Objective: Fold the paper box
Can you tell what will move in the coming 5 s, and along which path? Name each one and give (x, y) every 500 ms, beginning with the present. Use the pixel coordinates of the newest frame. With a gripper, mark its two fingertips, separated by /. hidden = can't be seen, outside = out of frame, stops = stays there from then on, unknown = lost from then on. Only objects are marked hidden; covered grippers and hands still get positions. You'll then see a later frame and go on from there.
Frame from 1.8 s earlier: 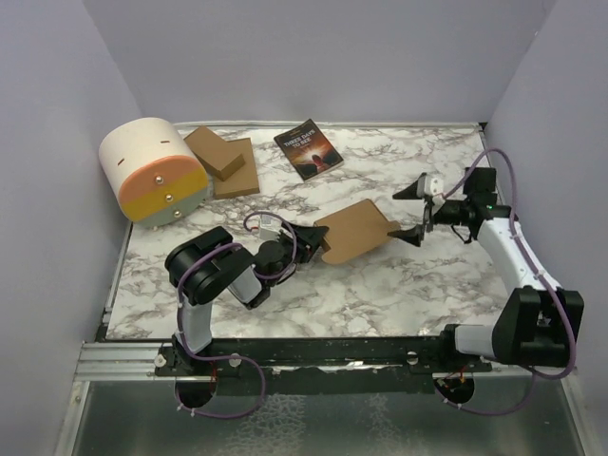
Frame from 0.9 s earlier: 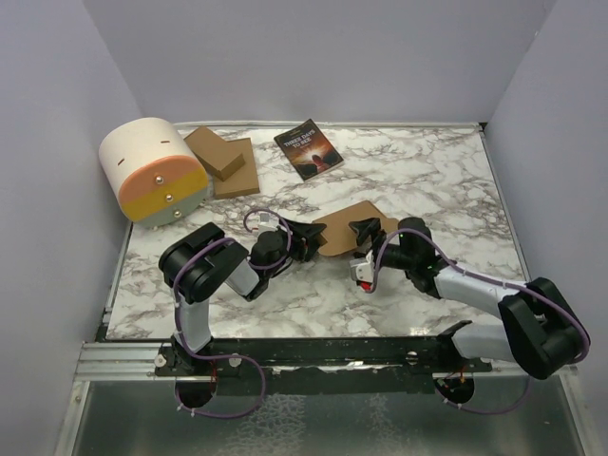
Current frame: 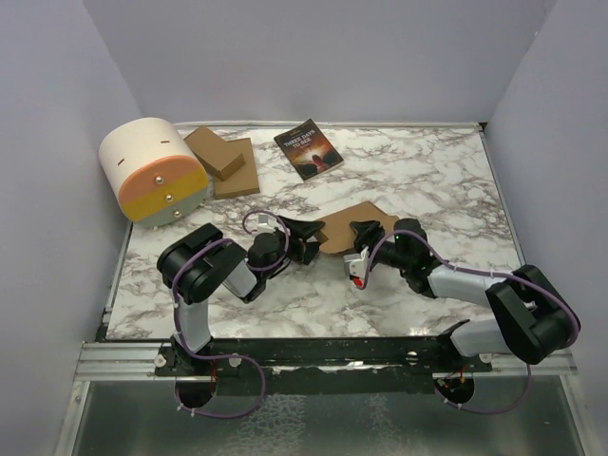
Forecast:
brown paper box: (353, 229) (342, 208) (346, 210) (346, 235) (347, 243) (348, 245) (349, 246) (349, 246) (349, 245) (345, 244) (340, 240)
robot's left gripper: (322, 240)/(323, 222) (298, 237)/(301, 218) (274, 212)/(295, 208) (283, 240)/(307, 238) (301, 238)/(324, 235) (303, 245)/(328, 243) (304, 243)/(330, 241) (306, 241)/(331, 240) (307, 239)/(333, 239) (314, 229)/(339, 230) (311, 222)/(335, 223)
robot's right gripper: (351, 239)/(350, 224) (348, 223)/(350, 207) (348, 205)/(352, 194) (342, 236)/(343, 236) (340, 241)/(343, 243) (339, 239)/(344, 243) (340, 239)/(348, 240) (357, 229)/(367, 229) (364, 225)/(365, 224) (355, 240)/(356, 239) (360, 237)/(362, 235)

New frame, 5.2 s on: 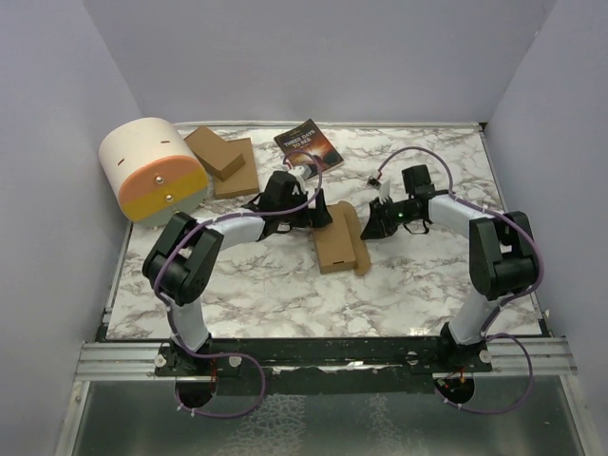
robot's left gripper: (306, 218)/(331, 220) (304, 239)/(328, 239) (319, 238)/(336, 238) (310, 233)/(332, 233) (314, 220)/(334, 220) (307, 223)/(329, 222) (282, 222)/(306, 225) (291, 234)/(310, 236) (306, 235)/(325, 239) stops
robot's right gripper: (361, 237)/(363, 236) (357, 248)/(359, 247) (347, 254)/(349, 253) (366, 233)/(368, 232) (355, 223)/(357, 222) (356, 223)/(358, 222) (367, 261)/(367, 226) (358, 292)/(352, 273) (353, 281)/(349, 270) (351, 277)/(349, 272) (350, 274)/(349, 271)

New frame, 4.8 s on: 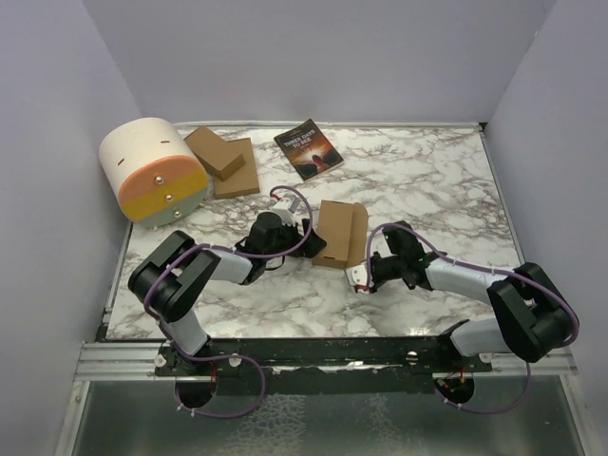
robot's right gripper: (351, 276)/(349, 272) (350, 274)/(349, 270) (349, 271)/(348, 268) (349, 268)/(349, 265) (350, 265)/(350, 263) (350, 265)/(350, 262) (349, 263)/(349, 261) (348, 261)/(348, 259) (347, 261)/(347, 258) (358, 255)/(359, 246) (377, 233)/(379, 233)

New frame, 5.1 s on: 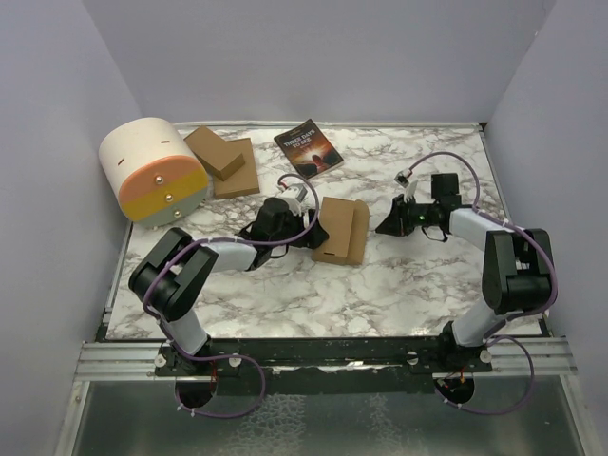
brown paper box: (341, 232) (349, 224) (363, 235) (366, 237) (366, 238) (363, 242) (356, 251) stops
robot's left gripper: (308, 231)/(327, 235) (327, 215)/(338, 223) (352, 216)/(355, 232) (345, 209)/(349, 226) (317, 257)/(317, 257) (328, 249)/(328, 249) (319, 229)/(319, 229) (308, 232)/(310, 233) (302, 243)/(304, 243) (303, 255)/(304, 255) (310, 270)/(310, 271)
robot's right gripper: (377, 229)/(378, 229) (384, 219)/(386, 217) (407, 215)/(411, 212) (413, 209)/(415, 207) (391, 199)/(392, 197) (388, 218)/(389, 216) (388, 242)/(388, 240) (393, 239)/(395, 235) (359, 233)/(360, 227) (348, 246)/(348, 243) (348, 247)/(349, 244)

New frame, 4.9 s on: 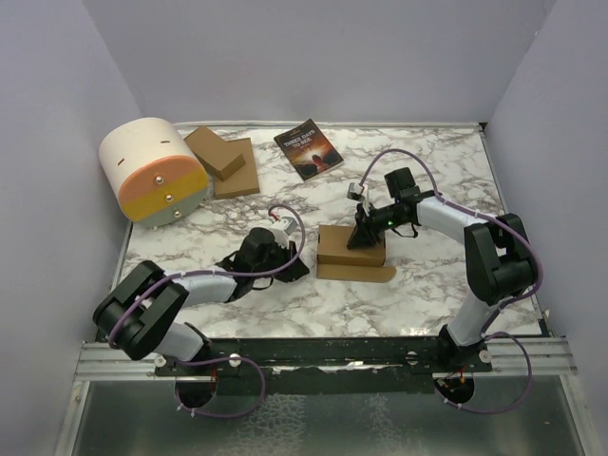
robot's left gripper: (308, 270)/(309, 270) (315, 265)/(316, 265) (316, 265)/(316, 265) (315, 262)/(316, 263) (311, 259)/(313, 260) (309, 288)/(311, 288) (318, 279)/(319, 279) (320, 272)/(322, 272) (318, 264)/(320, 264) (309, 257)/(316, 259) (316, 254)/(323, 283)

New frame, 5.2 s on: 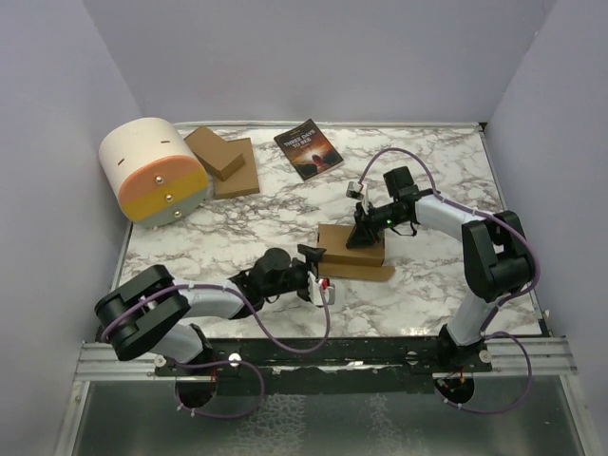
brown paper box: (352, 252) (352, 252) (352, 252) (352, 250) (352, 248) (352, 246) (352, 246) (353, 245) (356, 242) (360, 239) (364, 236)
robot's left gripper: (328, 252)/(328, 280) (336, 257)/(330, 283) (335, 250)/(331, 274) (335, 253)/(332, 270) (335, 252)/(333, 269) (336, 251)/(335, 268) (337, 251)/(337, 268) (338, 250)/(338, 268) (339, 249)/(340, 267) (346, 247)/(349, 264) (353, 247)/(357, 264)
robot's right gripper: (347, 246)/(348, 243) (347, 246)/(347, 243) (347, 246)/(347, 243) (346, 246)/(347, 242) (355, 235)/(358, 226) (395, 229)/(400, 225) (399, 245)/(405, 247) (395, 259)/(400, 263) (393, 258)/(395, 259) (393, 245)/(396, 245) (402, 238)/(409, 236)

